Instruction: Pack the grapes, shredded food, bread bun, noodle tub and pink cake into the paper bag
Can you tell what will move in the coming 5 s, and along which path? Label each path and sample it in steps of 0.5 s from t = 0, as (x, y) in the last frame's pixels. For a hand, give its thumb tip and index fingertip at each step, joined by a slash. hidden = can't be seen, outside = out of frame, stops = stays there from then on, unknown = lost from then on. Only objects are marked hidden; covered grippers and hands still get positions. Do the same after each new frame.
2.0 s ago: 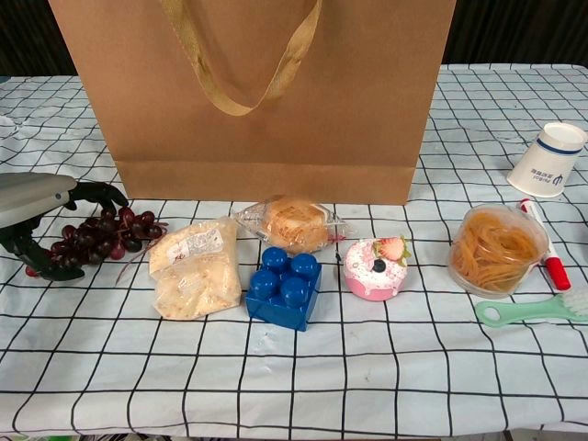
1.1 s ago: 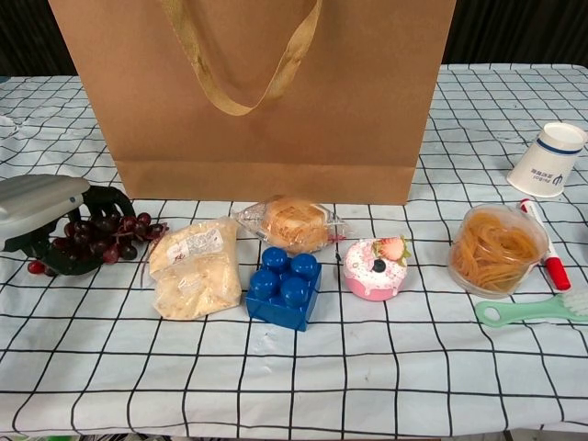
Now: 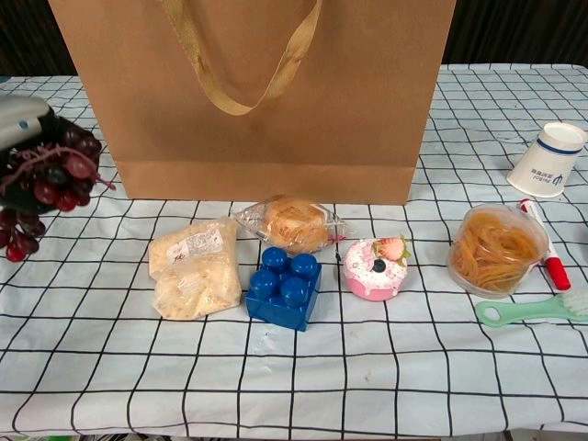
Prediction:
left robot hand: (46, 208)/(84, 154) outside outside outside outside outside (17, 272)/(102, 175) (102, 295)/(187, 218) (148, 297)/(231, 225) (162, 295)/(246, 229) (168, 291)/(245, 240)

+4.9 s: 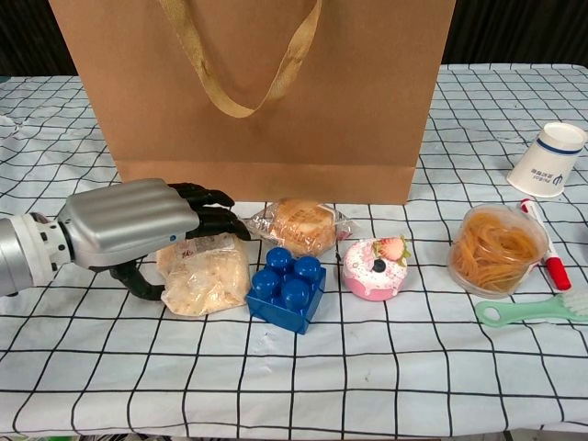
packet of shredded food: (203, 266) (195, 264) (176, 214) (156, 20) hidden hidden hidden hidden hidden hidden hidden
left robot hand: (169, 293)/(248, 239) (162, 285)/(232, 246) (142, 232)/(212, 196) (83, 48)/(188, 0) outside outside outside outside (0, 223)/(74, 99) (98, 250)/(172, 147) (205, 262)/(273, 182)

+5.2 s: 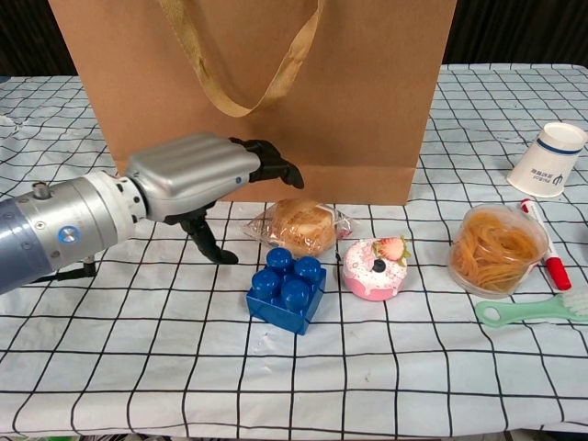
wrapped bread bun: (301, 227) (301, 227) (304, 225) (307, 218) (310, 196) (319, 163) hidden hidden hidden hidden hidden
left robot hand: (236, 260)/(301, 186) (262, 258)/(322, 196) (278, 252)/(332, 199) (290, 241)/(333, 197) (292, 219)/(333, 178) (299, 190)/(345, 138) outside outside outside outside outside

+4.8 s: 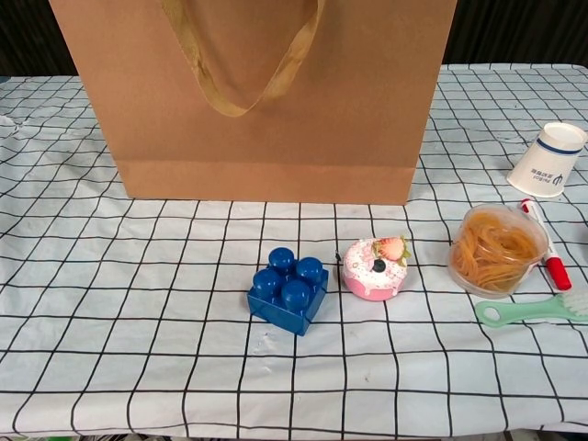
clear noodle tub: (497, 251) (497, 251) (497, 251) (497, 251) (497, 251) (497, 251) (494, 248) (484, 250) (507, 198) (559, 90) hidden
right robot hand: outside outside outside outside (564, 268)/(488, 172) (530, 276)/(463, 187) (516, 279)/(455, 202) (500, 279)/(448, 216) (503, 268)/(452, 202) outside outside

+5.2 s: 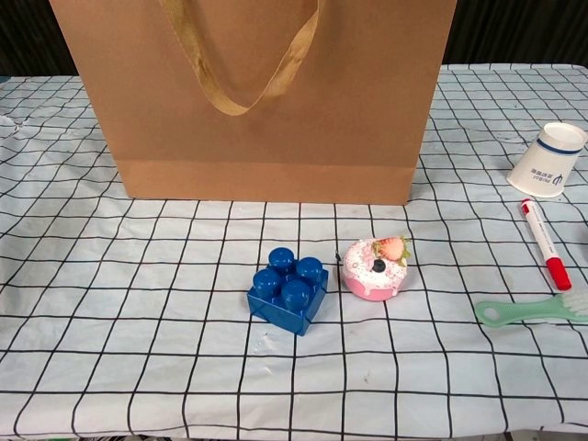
pink strawberry cake: (376, 268) (376, 268) (376, 268) (376, 268) (376, 268) (376, 268) (376, 268) (376, 268) (376, 268) (375, 263) (422, 173)
right robot hand: outside outside outside outside outside outside (547, 255)/(507, 143) (418, 303)/(364, 210) (390, 299)/(345, 233) (377, 294)/(342, 242) (417, 208)/(388, 151)

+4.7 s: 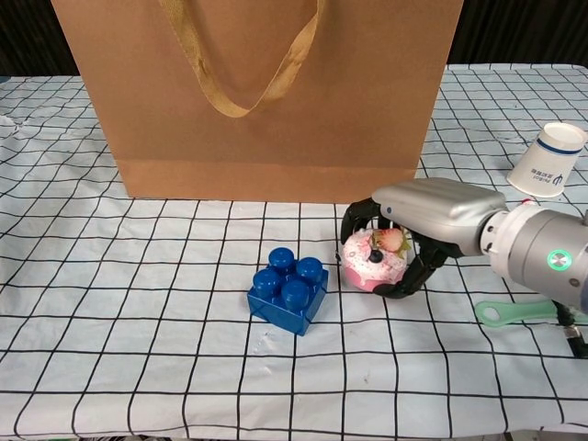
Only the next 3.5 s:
pink strawberry cake: (375, 260) (453, 116) hidden hidden hidden hidden hidden hidden
right robot hand: (375, 290)/(344, 242) (446, 152)/(418, 90) outside outside outside outside outside outside

